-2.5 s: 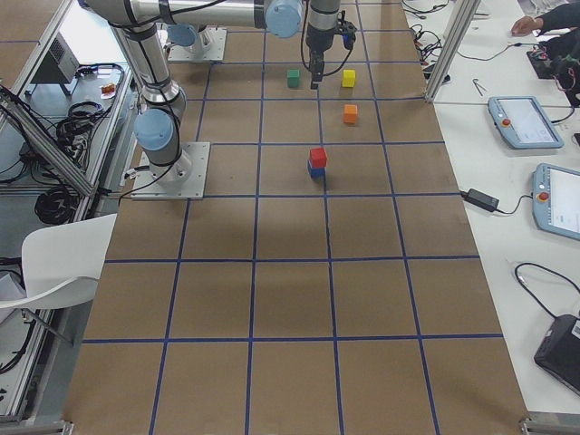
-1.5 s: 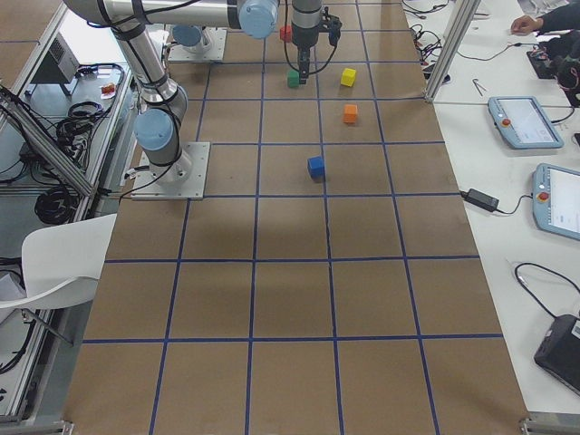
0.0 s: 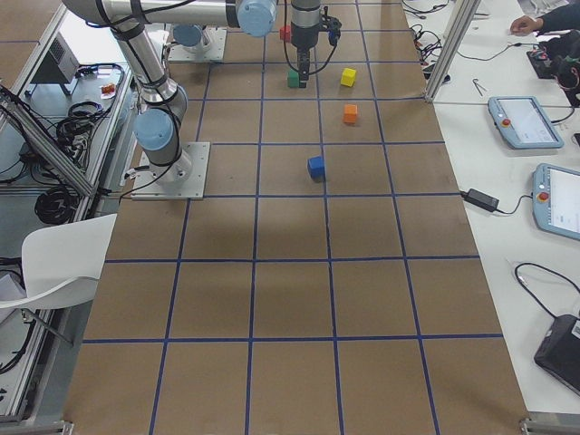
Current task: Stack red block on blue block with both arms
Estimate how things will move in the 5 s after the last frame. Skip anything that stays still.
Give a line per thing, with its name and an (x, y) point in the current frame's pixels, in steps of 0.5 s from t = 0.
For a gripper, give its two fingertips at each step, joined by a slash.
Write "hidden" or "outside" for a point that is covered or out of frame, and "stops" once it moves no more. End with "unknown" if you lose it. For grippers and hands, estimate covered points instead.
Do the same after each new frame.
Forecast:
red block: (286, 34) (286, 34) (286, 34) (286, 34) (286, 34) (286, 34) (286, 34) (286, 34) hidden hidden (328, 63)
robot's left gripper: outside/(293, 7) (295, 9)/(288, 20) (291, 12)/(282, 22) (289, 19)/(281, 28) (288, 21)/(281, 32) (289, 26)/(282, 36) (289, 29)/(283, 38) (291, 29)/(287, 35) (303, 32)/(301, 39) (322, 37)/(321, 43) (330, 63)/(332, 70)

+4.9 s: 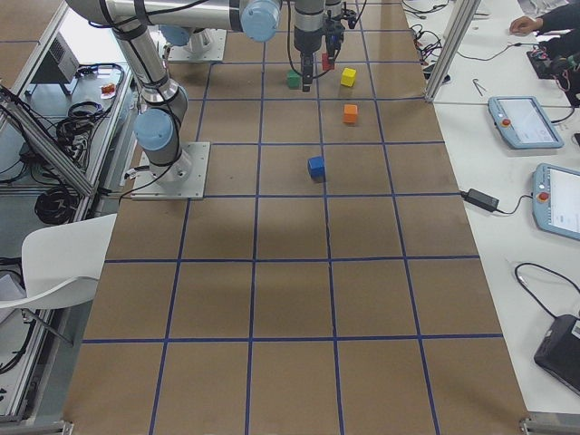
red block: (328, 62) (328, 73) (327, 84) (327, 92) stops
robot's left gripper: (330, 61)/(331, 68) (328, 81)/(329, 88) (329, 80)/(331, 92) (338, 53)/(338, 65) (331, 13)/(328, 23) outside outside outside stops
robot's right gripper: (305, 73)/(306, 91) (306, 76)/(307, 94) (307, 82)/(308, 100) (314, 82)/(315, 100) (328, 75)/(333, 92) (336, 68)/(343, 83) (334, 73)/(341, 87) (329, 77)/(335, 92) (324, 81)/(330, 96) (324, 86)/(328, 97) (328, 81)/(331, 90)

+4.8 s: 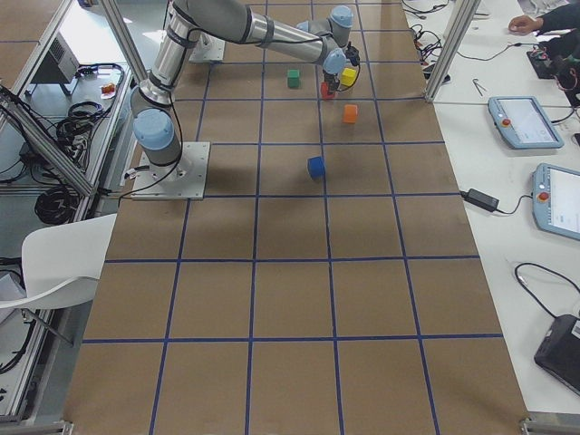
red block: (327, 91) (330, 99) (332, 107) (333, 117) (328, 133) (324, 148) (321, 153) (319, 155) stops
robot's right gripper: (326, 85)/(329, 94) (332, 79)/(334, 88) (335, 91)/(337, 101) (331, 116)/(335, 127) (327, 137)/(332, 149) (321, 146)/(326, 158) (318, 149)/(323, 160) (316, 150)/(321, 161) stops

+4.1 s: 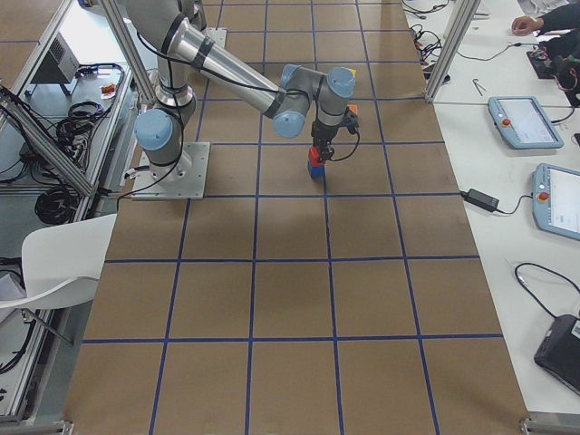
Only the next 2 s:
robot's right gripper: (315, 151)/(320, 162) (315, 151)/(320, 163) (315, 148)/(321, 164) (318, 133)/(324, 153) (321, 96)/(324, 115)

